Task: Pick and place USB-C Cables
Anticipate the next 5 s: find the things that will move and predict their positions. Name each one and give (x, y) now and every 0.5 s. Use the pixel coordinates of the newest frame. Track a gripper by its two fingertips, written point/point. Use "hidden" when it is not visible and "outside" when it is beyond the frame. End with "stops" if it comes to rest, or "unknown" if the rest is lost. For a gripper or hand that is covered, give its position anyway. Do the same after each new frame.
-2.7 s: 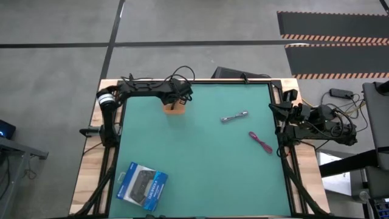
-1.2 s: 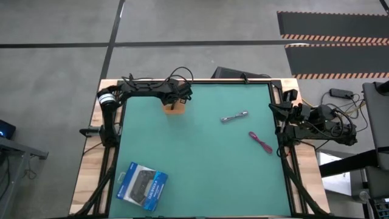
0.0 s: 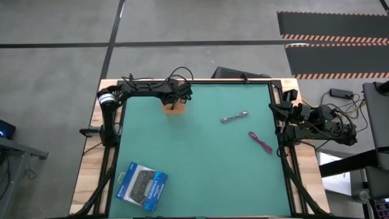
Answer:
robot's left gripper: (169, 92)/(172, 93) (168, 93)/(173, 94) (177, 95)/(181, 99) (193, 119)/(194, 126) (184, 112)/(186, 118) (183, 112)/(185, 118) (182, 112)/(184, 118) (180, 108)/(183, 114) stops
robot's right gripper: (269, 105)/(269, 105) (269, 105)/(269, 105) (266, 107)/(266, 107) (255, 114)/(255, 114) (241, 114)/(241, 114) (234, 116)/(234, 116) (232, 115)/(232, 115) (231, 116)/(231, 115) (228, 118)/(228, 112) (226, 119)/(227, 114) (226, 118)/(226, 117)

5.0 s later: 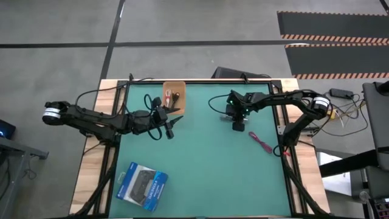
grey coiled cable: (234, 119) (231, 116) (228, 114) (226, 114) (225, 115) (224, 118) (222, 118) (219, 121) stops
robot's left gripper: (180, 109)/(183, 115) (180, 109)/(183, 115) (180, 109)/(183, 115) (180, 108)/(183, 114) (181, 108)/(184, 114) (189, 112)/(191, 118) (199, 116)/(201, 122) (211, 120)/(213, 127) (217, 124)/(218, 130) stops
robot's right gripper: (226, 118)/(226, 117) (223, 114)/(223, 114) (223, 113)/(223, 112) (221, 111)/(221, 111) (224, 117)/(224, 117) (224, 117)/(224, 117) (223, 116)/(223, 116) (218, 120)/(218, 120) stops

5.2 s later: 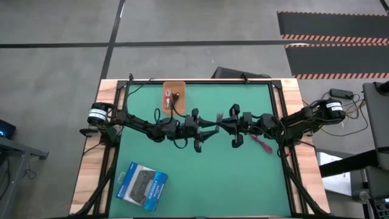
grey coiled cable: (219, 122) (219, 123) (218, 125) (215, 126) (213, 125) (203, 117) hidden hidden (175, 100) (179, 101) (175, 99)
robot's left gripper: (217, 125)/(218, 132) (215, 122)/(217, 128) (217, 126)/(217, 132) (218, 127)/(219, 130) (218, 129)/(218, 130) (205, 120)/(205, 121) (181, 98)/(181, 99) (176, 92)/(176, 92) (177, 94)/(177, 94) (181, 101)/(182, 101) (176, 98)/(177, 98)
robot's right gripper: (218, 121)/(218, 121) (219, 123)/(219, 123) (218, 123)/(218, 122) (215, 123)/(215, 123) (216, 125)/(216, 119) (223, 118)/(225, 110) (234, 116)/(236, 109) (236, 115)/(238, 110) (238, 115)/(238, 112) stops

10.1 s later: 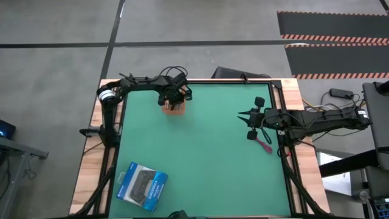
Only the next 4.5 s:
robot's left gripper: (180, 103)/(181, 103) (180, 103)/(181, 103) (181, 103)/(182, 102) (182, 101)/(183, 101) (182, 101)/(183, 101) (180, 101)/(182, 101) (179, 101)/(186, 100) (183, 93)/(189, 97) (201, 111)/(203, 119) (201, 114)/(202, 122)
robot's right gripper: (238, 116)/(238, 113) (238, 116)/(238, 113) (238, 116)/(238, 113) (238, 116)/(239, 114) (238, 116)/(239, 114) (238, 116)/(239, 114) (238, 117)/(239, 114) (238, 127)/(238, 125) (251, 138)/(252, 136) (253, 144)/(256, 140)

